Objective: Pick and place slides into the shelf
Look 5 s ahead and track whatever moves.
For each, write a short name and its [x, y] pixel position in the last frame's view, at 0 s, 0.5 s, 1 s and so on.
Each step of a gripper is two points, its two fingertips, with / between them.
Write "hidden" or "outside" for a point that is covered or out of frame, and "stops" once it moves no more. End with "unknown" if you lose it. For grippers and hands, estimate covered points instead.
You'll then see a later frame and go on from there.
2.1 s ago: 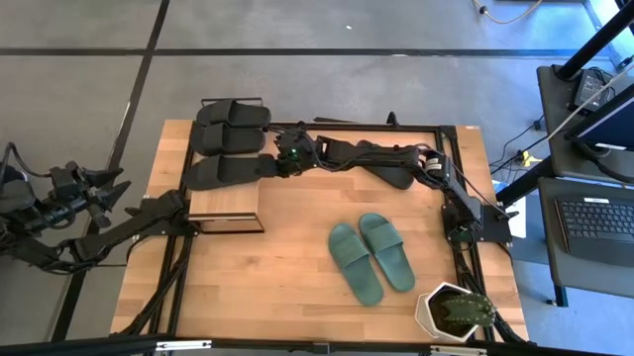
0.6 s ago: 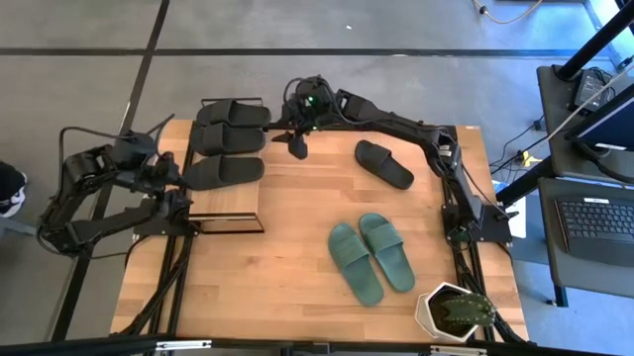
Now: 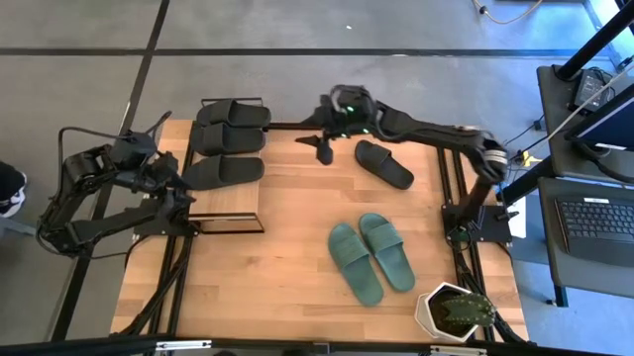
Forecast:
robot's left gripper: [194, 190]/[196, 201] [199, 181]/[201, 192] [199, 180]/[201, 191] [201, 184]/[201, 189] [206, 188]/[206, 188] [210, 187]/[210, 188] [216, 192]/[216, 192] [213, 184]/[213, 184] [213, 178]/[213, 178] [210, 183]/[210, 183] [206, 159]/[206, 159]
robot's right gripper: [295, 139]/[296, 126] [328, 151]/[330, 138] [330, 149]/[333, 135] [330, 148]/[333, 135] [330, 148]/[333, 134] [332, 143]/[335, 129] stops

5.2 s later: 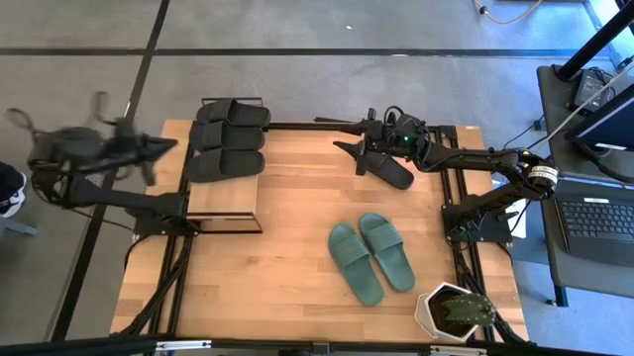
robot's left gripper: [183, 145]/[183, 145] [145, 139]/[145, 139] [162, 150]/[162, 150] stops
robot's right gripper: [333, 142]/[336, 129] [333, 142]/[336, 129] [333, 144]/[336, 131] [338, 142]/[344, 133] [338, 140]/[344, 130] [339, 138]/[345, 128] [337, 140]/[345, 127] [333, 134]/[344, 119] [369, 140]/[388, 135] [365, 171]/[384, 171] [363, 180]/[380, 180]

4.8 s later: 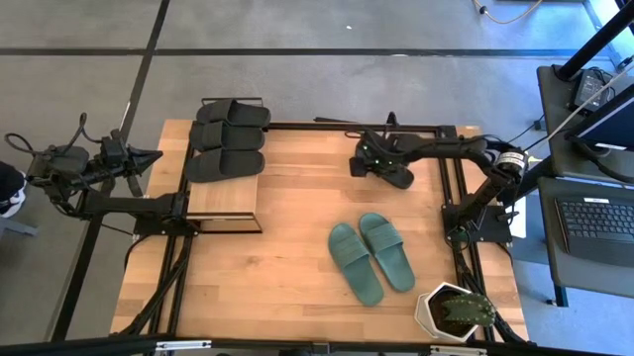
black slide sandal: [384, 164] [384, 164] [385, 163] [385, 161] [382, 160] [378, 157] [375, 155] [373, 155] [358, 146] [327, 145] [285, 162]
robot's right gripper: [358, 175]/[376, 175] [364, 179]/[381, 178] [365, 178]/[382, 176] [363, 172]/[380, 168] [360, 166]/[377, 161] [362, 165]/[376, 161] [361, 159]/[368, 157] [360, 155]/[360, 155] [355, 153]/[356, 153] [304, 140]/[305, 139] [255, 157]/[255, 157]

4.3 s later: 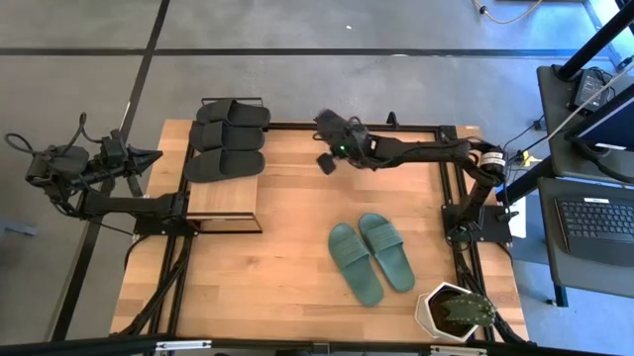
black slide sandal: [344, 138] [302, 155] [260, 172] [227, 186] [230, 189] [234, 192] [236, 195] [236, 195] [238, 197] [235, 197] [227, 198]
robot's right gripper: [332, 144]/[332, 144] [279, 143]/[280, 142] [227, 180]/[227, 180] [223, 203]/[223, 202] [228, 203]/[228, 202] [231, 207]/[231, 206] [231, 209]/[231, 204] [233, 210]/[233, 197] [273, 198]/[275, 184] [282, 190]/[285, 177] [269, 202]/[270, 191]

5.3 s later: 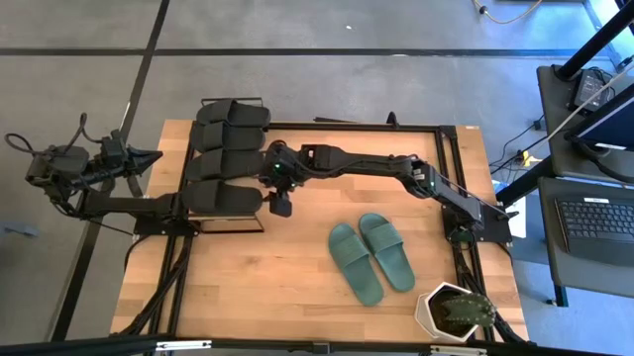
robot's right gripper: [264, 201]/[265, 189] [270, 199]/[272, 187] [289, 190]/[292, 178] [289, 191]/[292, 179] [295, 185]/[298, 173] [345, 225]/[346, 212] [381, 258]/[381, 244] [389, 251]/[392, 238] [387, 248]/[390, 236] [375, 260]/[379, 247] [378, 253]/[381, 241]

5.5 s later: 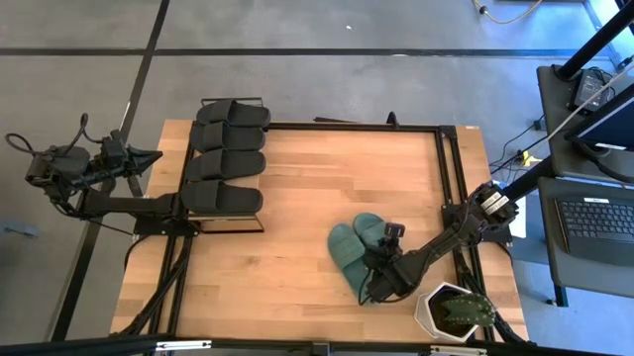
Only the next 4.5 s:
green slide sandal: [381, 250] [383, 237] [342, 199] [315, 156] [305, 157] [303, 156] stops
robot's right gripper: [379, 245]/[380, 241] [384, 225]/[384, 224] [344, 185]/[344, 185] [311, 144]/[311, 144] [299, 148]/[299, 148] [296, 147]/[295, 147] [296, 147]/[294, 145] [295, 147]/[294, 144] [295, 146]/[291, 139] [294, 146]/[291, 137]

